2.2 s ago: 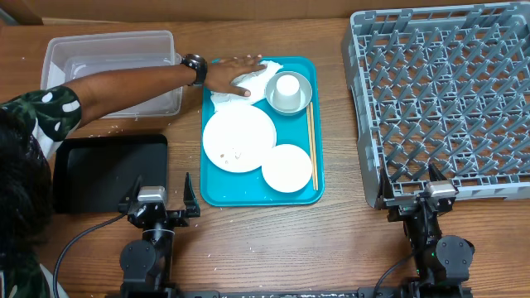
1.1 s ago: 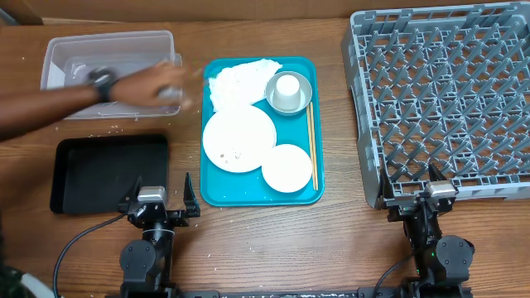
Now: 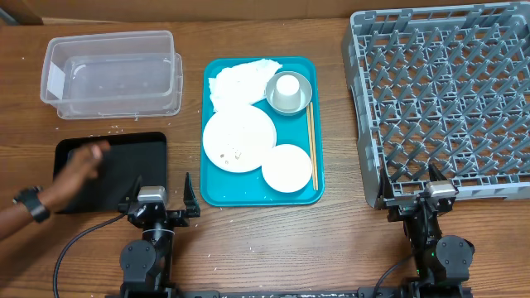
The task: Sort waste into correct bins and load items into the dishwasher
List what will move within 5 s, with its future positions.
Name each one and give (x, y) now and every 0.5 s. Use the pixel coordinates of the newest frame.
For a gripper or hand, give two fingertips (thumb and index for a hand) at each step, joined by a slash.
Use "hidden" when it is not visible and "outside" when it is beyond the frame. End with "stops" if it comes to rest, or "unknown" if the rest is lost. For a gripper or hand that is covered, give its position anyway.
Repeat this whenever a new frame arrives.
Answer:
human hand: (96, 175)/(103, 154) (60, 131)/(77, 111) outside outside outside outside outside outside outside outside outside

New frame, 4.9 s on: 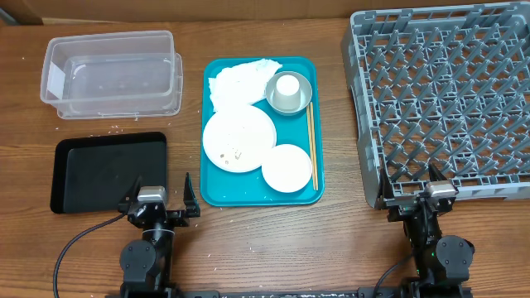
robot's left gripper: (142, 176)/(186, 174) (142, 176)/(186, 174) (142, 176)/(186, 174) (142, 176)/(186, 174) (142, 176)/(186, 174) (142, 176)/(186, 174) (142, 176)/(186, 174) (142, 176)/(186, 174) (142, 176)/(186, 174) (141, 174)/(186, 172) (179, 164)/(211, 190)

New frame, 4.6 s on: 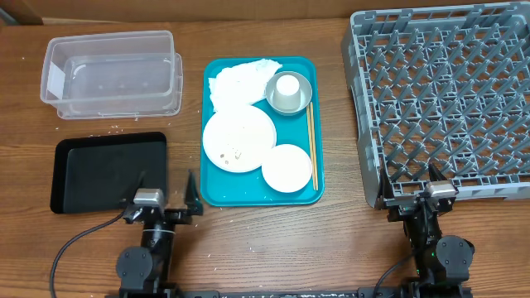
folded white napkin: (241, 84) (241, 84) (241, 84) (241, 84) (241, 84) (241, 84) (241, 84) (241, 84) (241, 84) (241, 84) (249, 95)
robot's left gripper: (147, 169)/(192, 170) (180, 164)/(213, 190) (179, 107)/(222, 122) (208, 59)/(251, 65) (221, 69)/(260, 78) (229, 85)/(260, 92) (232, 89)/(255, 95) (240, 92)/(247, 93) (246, 94)/(246, 94) (245, 87)/(245, 87) (256, 86)/(256, 86)

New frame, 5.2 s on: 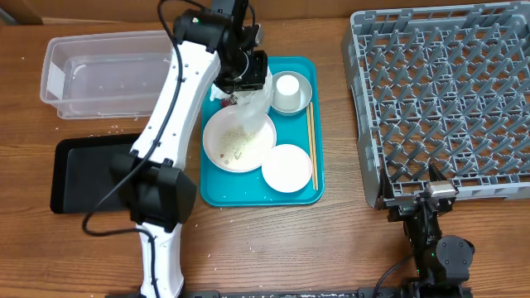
folded white napkin: (253, 99) (215, 41) (185, 44) (159, 61) (132, 79) stops
crumpled white napkin: (240, 84) (240, 84) (240, 84) (240, 84) (240, 84) (240, 84) (240, 84) (242, 84) (243, 83) (242, 76) (216, 52)
robot's left gripper: (261, 83)/(262, 83) (210, 22)/(210, 22) (115, 26)/(115, 26) (107, 56)/(127, 32) (175, 30)/(200, 20) (236, 62)/(265, 68) (234, 83)/(255, 90) (241, 88)/(246, 90) (245, 90)/(245, 90) (244, 71)/(244, 71) (215, 37)/(215, 37)

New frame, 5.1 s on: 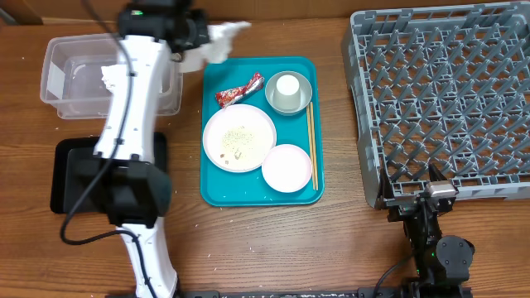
crumpled white napkin: (210, 46) (118, 62) (112, 69) (102, 77) (101, 86) stops
red snack wrapper: (240, 90) (240, 90) (240, 90) (240, 90) (240, 90) (240, 90) (240, 90) (240, 90) (238, 83) (232, 71) (177, 55)
robot's left gripper: (193, 34)/(193, 34) (118, 41)/(118, 41) (103, 50)/(103, 50) (91, 62)/(95, 56) (104, 61)/(117, 46) (203, 51)/(229, 53) (227, 65)/(251, 75) (231, 77)/(252, 89) (236, 87)/(251, 95) (238, 73)/(238, 73) (164, 27)/(164, 27)

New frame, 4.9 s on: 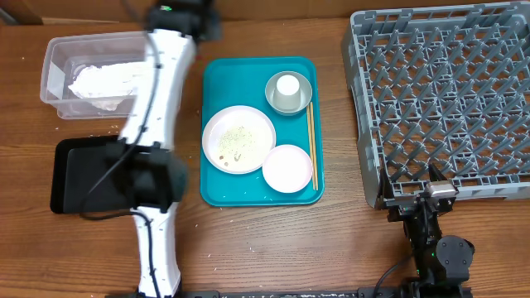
red snack wrapper: (190, 48) (121, 83) stops
robot's left gripper: (189, 24)/(189, 24) (98, 59)/(122, 25) (93, 70)/(120, 35) (19, 115)/(50, 62) (15, 120)/(44, 66) stops
robot's right gripper: (383, 169)/(428, 164) (383, 169)/(428, 164) (383, 169)/(428, 164) (383, 169)/(428, 164) (383, 169)/(428, 164) (383, 169)/(428, 164) (382, 168)/(428, 162) (344, 259)/(373, 207) (413, 219)/(465, 174) (407, 85)/(464, 56) (346, 94)/(352, 68)

